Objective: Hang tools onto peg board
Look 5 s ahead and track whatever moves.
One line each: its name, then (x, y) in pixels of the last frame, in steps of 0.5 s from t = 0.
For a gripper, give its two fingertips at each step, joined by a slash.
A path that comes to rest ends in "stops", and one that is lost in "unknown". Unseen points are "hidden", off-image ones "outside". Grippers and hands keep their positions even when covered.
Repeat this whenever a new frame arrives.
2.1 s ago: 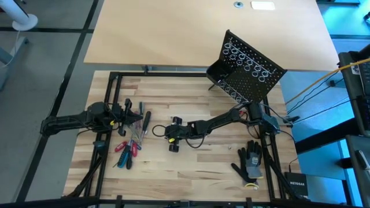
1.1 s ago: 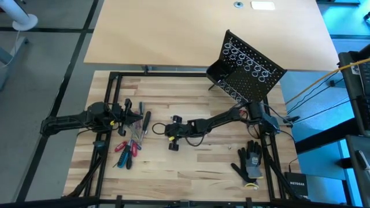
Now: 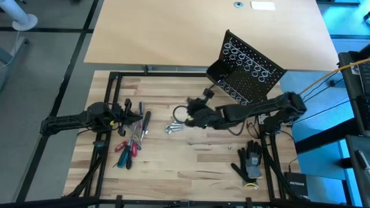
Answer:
robot's right gripper: (189, 97)/(190, 96) (208, 77)/(208, 76) (213, 72)/(213, 72) (206, 77)/(211, 73) (186, 104)/(189, 97) (174, 117)/(176, 110) (165, 132)/(166, 125) (164, 131)/(166, 125) (166, 131)/(168, 125) (165, 133)/(167, 127) (166, 131)/(166, 129)

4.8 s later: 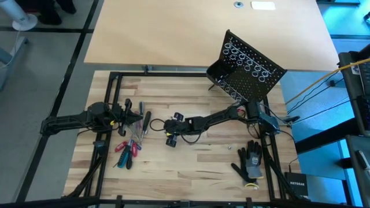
robot's right gripper: (165, 132)/(167, 128) (166, 130)/(166, 130) (165, 125)/(165, 125) (175, 108)/(175, 107) (198, 83)/(199, 82) (213, 74)/(213, 73) (211, 77)/(216, 72) (189, 96)/(193, 89) (179, 121)/(180, 114) (178, 135)/(178, 129) (175, 136)/(176, 130)

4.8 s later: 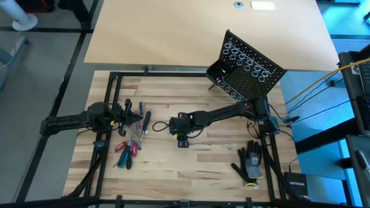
robot's right gripper: (177, 136)/(177, 130) (176, 136)/(176, 129) (177, 135)/(178, 129) (178, 134)/(178, 132) (178, 134)/(178, 132) (178, 133)/(178, 131) (181, 125)/(181, 122) (190, 98)/(192, 95) (204, 74)/(206, 72) (211, 71)/(213, 69) (210, 74)/(215, 70)

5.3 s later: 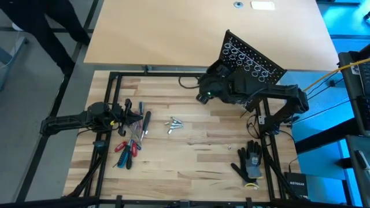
robot's right gripper: (200, 84)/(204, 78) (183, 116)/(184, 109) (176, 136)/(177, 129) (177, 135)/(178, 127) (174, 131)/(175, 127) (177, 130)/(178, 127) (178, 129)/(179, 126) (179, 129)/(179, 127) (180, 127)/(180, 126) (185, 119)/(186, 117) (200, 85)/(201, 83)

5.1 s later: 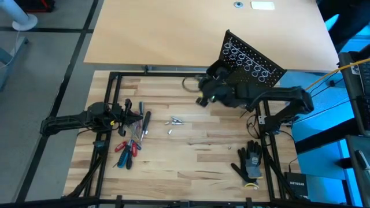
robot's right gripper: (203, 79)/(204, 78) (214, 70)/(215, 69) (214, 71)/(216, 70) (211, 74)/(212, 73) (213, 74)/(214, 73) (214, 73)/(216, 72) (213, 75)/(214, 74) (213, 76)/(216, 73) (206, 79)/(211, 75) (188, 111)/(190, 105) (180, 125)/(182, 119)

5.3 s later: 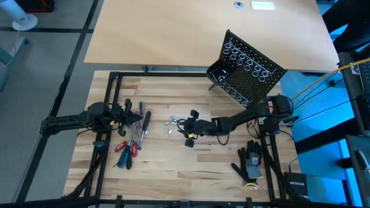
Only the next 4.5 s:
long chrome socket: (177, 124) (177, 124) (177, 124) (175, 123) (173, 121) (177, 113) (196, 89) (209, 72) (214, 71) hidden
short chrome socket: (175, 121) (175, 121) (174, 121) (174, 121) (174, 121) (174, 122) (173, 125) (171, 127) stops
robot's right gripper: (177, 130)/(179, 124) (177, 127)/(179, 121) (178, 128)/(179, 123) (180, 127)/(180, 126) (177, 125)/(177, 124) (181, 117)/(181, 116) (202, 89)/(204, 87) (211, 76)/(212, 74) (216, 75)/(218, 74) (213, 77)/(218, 73)

